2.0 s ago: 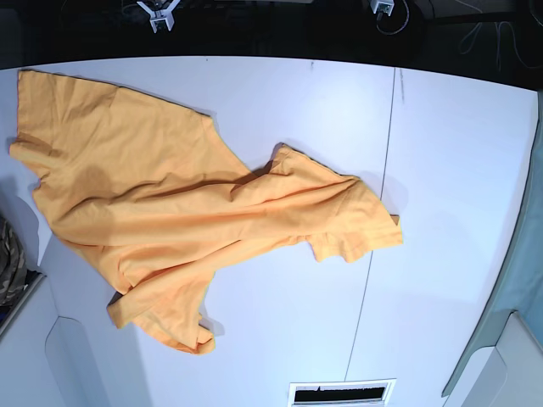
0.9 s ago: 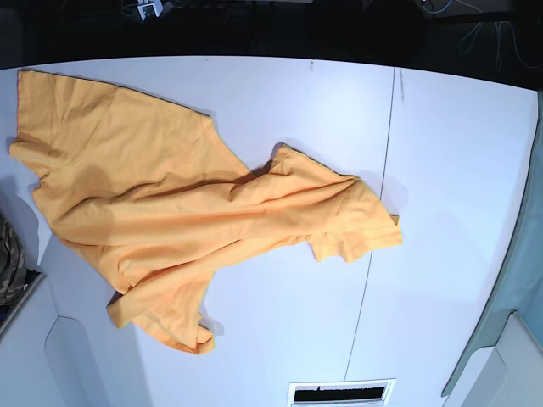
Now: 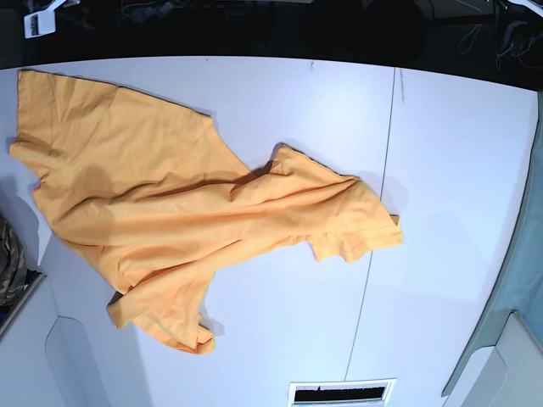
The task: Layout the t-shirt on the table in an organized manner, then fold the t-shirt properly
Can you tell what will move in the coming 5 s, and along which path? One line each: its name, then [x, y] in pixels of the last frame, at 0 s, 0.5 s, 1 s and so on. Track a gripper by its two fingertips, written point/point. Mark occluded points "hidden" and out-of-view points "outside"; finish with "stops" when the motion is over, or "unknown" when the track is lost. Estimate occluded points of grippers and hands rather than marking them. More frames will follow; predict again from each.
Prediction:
orange t-shirt: [174, 200] [174, 200] [174, 200] [174, 200] [174, 200] [174, 200] [174, 200] [174, 200] [176, 201] [187, 203] [192, 205]
robot's left gripper: [512, 62]/[494, 60] [522, 134]/[497, 123] [501, 69]/[477, 61] [451, 21]/[428, 11] [445, 25]/[420, 12] [389, 78]/[361, 62] [408, 140]/[384, 127] [379, 197]/[350, 181] [376, 217]/[348, 207] [396, 255]/[395, 254] [397, 333]/[396, 332]
robot's right gripper: [93, 25]/[91, 25] [34, 85]/[19, 84] [33, 86]/[19, 85] [33, 87]/[18, 86] [29, 97]/[14, 96] [28, 106]/[14, 105] [29, 133]/[15, 131] [45, 122]/[26, 117] [28, 105]/[11, 96] [33, 105]/[32, 105] [47, 103]/[46, 102]

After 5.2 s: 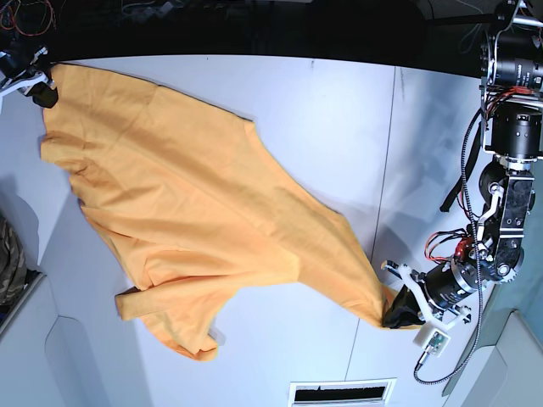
orange t-shirt: [192, 205] [194, 201] [193, 198] [192, 196] [192, 196] [200, 190] [214, 181] [173, 159] [171, 165] stops
robot's left gripper: [381, 325]/[379, 325] [383, 227]/[382, 226] [365, 172]/[348, 149] [390, 226]/[370, 202] [340, 282]/[321, 263] [326, 252]/[311, 232] [349, 207]/[347, 204] [292, 115]/[290, 108] [305, 265]/[283, 244] [258, 262]/[237, 250] [243, 249]/[241, 248]
robot's right gripper: [51, 106]/[51, 105] [23, 137]/[22, 137] [13, 168]/[1, 161] [79, 181]/[64, 178] [211, 152]/[193, 154] [214, 149]/[195, 151] [169, 115]/[169, 115] [99, 129]/[98, 129] [114, 135]/[99, 137] [133, 135]/[118, 137] [133, 135]/[118, 137]

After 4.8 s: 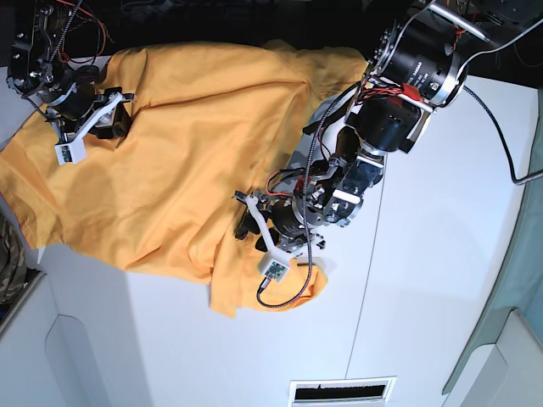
orange t-shirt: [171, 165] [176, 164] [194, 167] [213, 168] [229, 164] [228, 164] [227, 164] [230, 162] [232, 160] stops
robot's left gripper: [255, 253]/[234, 241] [249, 274]/[248, 273] [376, 246]/[374, 245] [409, 173]/[408, 173] [436, 153]/[429, 151] [431, 183]/[422, 179] [371, 145]/[370, 144] [385, 218]/[384, 218] [332, 246]/[331, 246] [319, 262]/[318, 262] [310, 174]/[310, 174]
robot's right gripper: [133, 135]/[118, 137] [132, 135]/[117, 138] [132, 136]/[116, 139] [132, 136]/[116, 139] [132, 142]/[117, 144] [124, 220]/[109, 221] [115, 220]/[114, 220] [130, 185]/[130, 185] [163, 155]/[163, 155] [151, 258]/[151, 258] [192, 262]/[179, 262]

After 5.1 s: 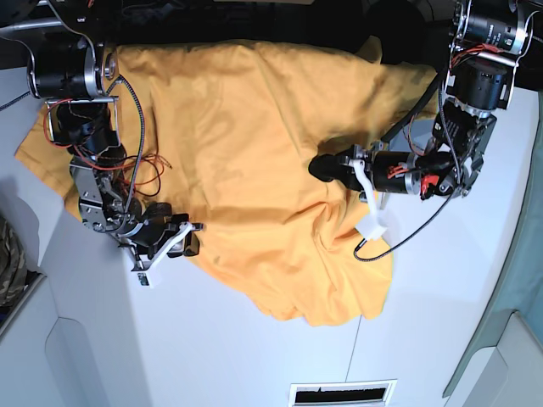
orange t-shirt: [236, 161] [247, 162] [278, 163] [288, 165] [288, 165] [290, 165] [275, 176] [268, 181] [268, 181] [268, 181] [261, 179]
robot's left gripper: [311, 165]/[311, 165] [326, 182]/[325, 182] [355, 229]/[354, 229] [331, 223]/[330, 223] [329, 220]/[328, 220] [324, 211]/[324, 211] [334, 211]/[334, 211] [333, 210]/[332, 210] [324, 211]/[324, 211] [301, 243]/[301, 243] [346, 213]/[345, 213]
robot's right gripper: [199, 254]/[186, 255] [199, 237]/[198, 237] [192, 183]/[192, 183] [171, 214]/[154, 214] [169, 267]/[153, 262] [213, 253]/[212, 253] [137, 281]/[136, 280] [97, 244]/[76, 233] [130, 201]/[130, 201] [152, 107]/[151, 107] [116, 119]/[116, 119]

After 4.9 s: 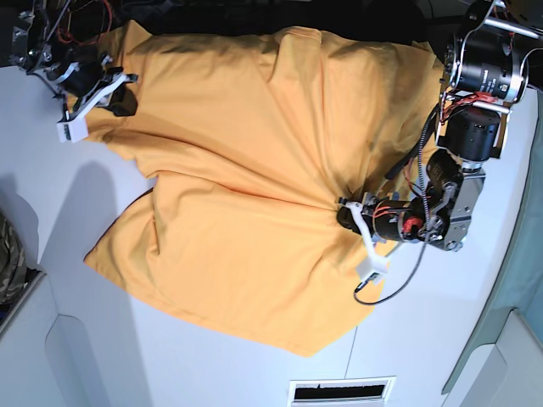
orange t-shirt: [265, 178] [234, 184] [219, 182] [217, 184] [213, 189] [207, 197] [206, 198] [204, 199] [200, 197] stops
robot's left gripper: [338, 222]/[337, 222] [317, 165]/[317, 165] [268, 161]/[267, 161] [323, 232]/[323, 232] [336, 189]/[335, 188] [308, 125]/[307, 125] [256, 141]/[256, 140] [312, 243]/[311, 243] [328, 181]/[328, 180] [323, 136]/[322, 136] [279, 111]/[279, 111]
robot's right gripper: [129, 110]/[129, 110] [102, 203]/[101, 203] [114, 238]/[114, 238] [104, 155]/[104, 155] [122, 141]/[122, 141] [115, 216]/[114, 216] [134, 232]/[134, 232] [133, 136]/[133, 136] [149, 116]/[149, 116] [120, 188]/[120, 188] [131, 238]/[131, 238]

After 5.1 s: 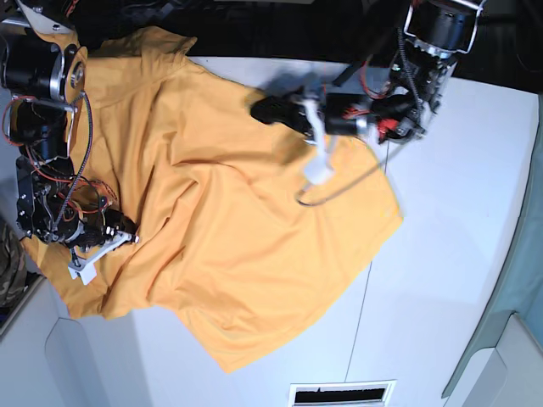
orange t-shirt: [197, 199] [197, 199] [197, 200] [198, 202] [194, 200] [193, 198] [198, 196] [204, 195] [213, 195] [227, 192] [235, 181]
robot's left gripper: [243, 94]/[243, 94] [310, 165]/[310, 164] [352, 201]/[351, 200] [346, 164]/[346, 163] [309, 92]/[309, 91] [289, 57]/[289, 56] [315, 170]/[314, 169] [311, 211]/[310, 210] [383, 211]/[383, 211] [418, 201]/[417, 201] [418, 210]/[417, 210]
robot's right gripper: [131, 238]/[131, 237] [119, 255]/[119, 255] [127, 167]/[126, 167] [127, 134]/[127, 134] [111, 182]/[111, 182] [108, 233]/[108, 233] [100, 207]/[100, 207] [95, 161]/[95, 161] [86, 128]/[86, 128] [63, 108]/[62, 108] [42, 134]/[41, 134]

